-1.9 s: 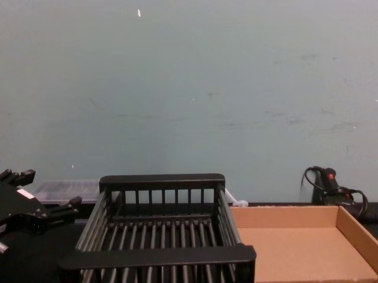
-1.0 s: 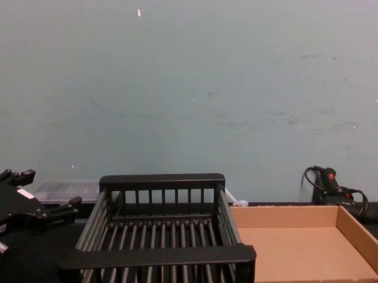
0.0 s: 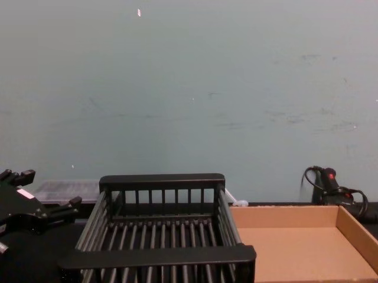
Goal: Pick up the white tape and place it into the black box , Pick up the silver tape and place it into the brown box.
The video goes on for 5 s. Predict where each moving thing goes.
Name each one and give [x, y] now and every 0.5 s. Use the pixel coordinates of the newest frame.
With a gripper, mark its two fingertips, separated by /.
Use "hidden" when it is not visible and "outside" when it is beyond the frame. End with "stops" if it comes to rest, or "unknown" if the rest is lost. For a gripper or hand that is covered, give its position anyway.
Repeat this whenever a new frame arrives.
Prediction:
white tape roll: hidden hidden hidden hidden [333, 256] [306, 222] [275, 206] [240, 198] [212, 194] [200, 193] [192, 227]
right gripper: outside outside outside outside [346, 237]/[353, 231] [317, 202]/[324, 195] [287, 188]/[294, 182] [253, 179]/[259, 174] [225, 176]/[231, 170] [214, 175]/[220, 169] [211, 176]/[222, 167]

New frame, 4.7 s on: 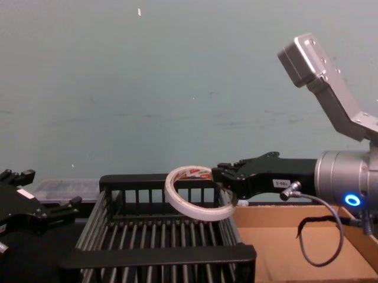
white tape roll: [200, 193] [186, 250] [190, 258] [193, 264] stops
right gripper: [214, 175]/[220, 169] [209, 177]/[223, 166] [202, 182]/[230, 163] [202, 183]/[237, 159] [222, 178]/[257, 154] [263, 207]/[296, 175] [268, 269]/[298, 227] [258, 282]/[289, 264] [251, 282]/[283, 282] outside outside

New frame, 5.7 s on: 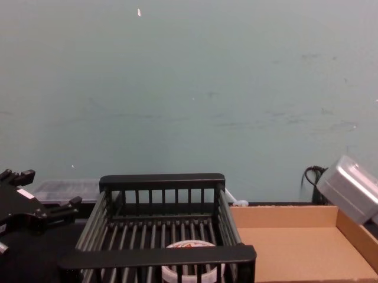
silver tape roll: hidden hidden hidden hidden hidden hidden [309, 255] [309, 246] [308, 236] [308, 225] [308, 237]
right gripper: outside outside outside outside outside outside [309, 239]/[318, 232] [309, 231]/[317, 224] [309, 221]/[317, 215] [309, 212]/[316, 206] [306, 211]/[322, 200]

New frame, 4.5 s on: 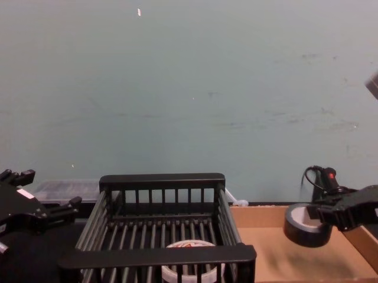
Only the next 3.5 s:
silver tape roll: [308, 225] [308, 237] [308, 250] [308, 262] stops
right gripper: [309, 212]/[316, 206] [306, 211]/[322, 200] [303, 211]/[328, 194] [300, 211]/[334, 187] [311, 196]/[356, 167] [319, 210]/[367, 179] stops

